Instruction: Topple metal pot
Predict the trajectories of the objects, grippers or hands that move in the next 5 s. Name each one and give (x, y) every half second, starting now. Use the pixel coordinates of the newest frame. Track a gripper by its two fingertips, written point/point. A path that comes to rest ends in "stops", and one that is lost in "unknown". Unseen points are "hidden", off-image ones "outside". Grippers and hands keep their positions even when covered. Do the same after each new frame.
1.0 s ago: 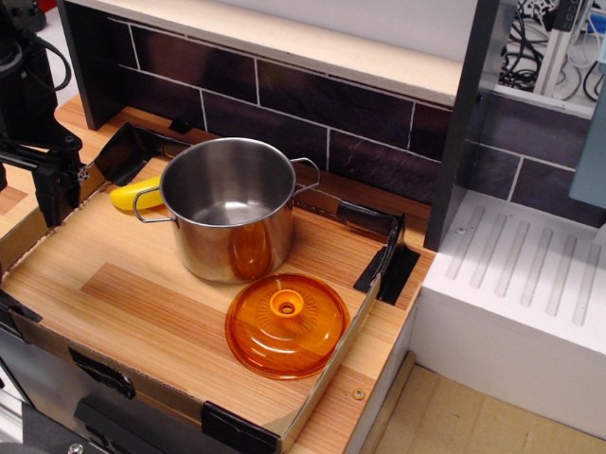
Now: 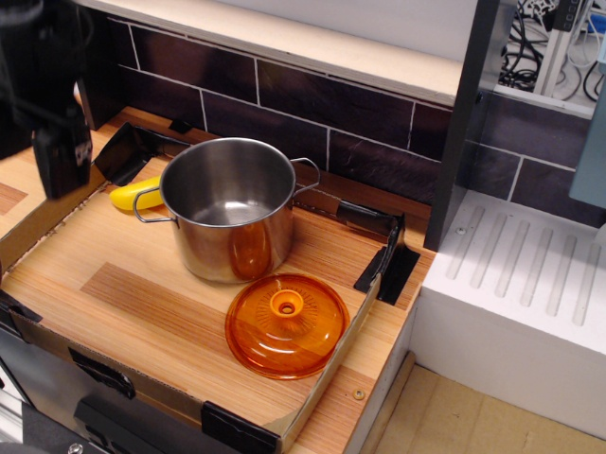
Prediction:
metal pot: (230, 210) (230, 210) (230, 210) (230, 210) (230, 210) (225, 212) (192, 220) (153, 234) (139, 237) (149, 239) (135, 255)
black robot gripper: (62, 196)/(6, 155) (136, 192)/(102, 154) (214, 212)/(189, 168) (246, 249)/(221, 204) (248, 256)/(225, 213) (243, 248)/(233, 229) (206, 241)/(202, 229) (159, 229)/(156, 217) (142, 203)/(142, 195) (155, 193)/(155, 187) (155, 201)/(156, 191)

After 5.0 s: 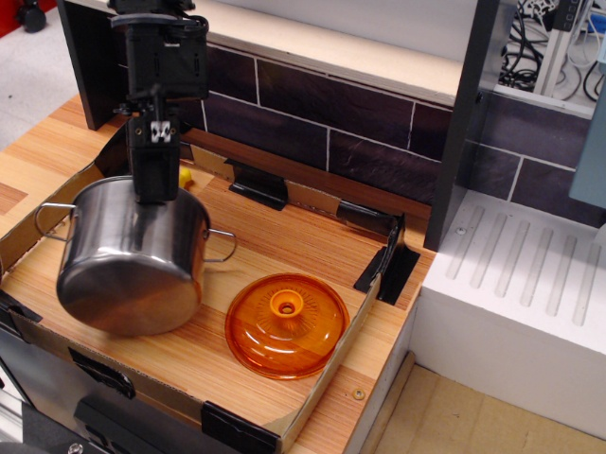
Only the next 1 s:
metal pot: (135, 255) (104, 256) (104, 256)
black robot gripper: (155, 201)/(156, 191) (154, 183)/(147, 160) (110, 62)/(102, 40)

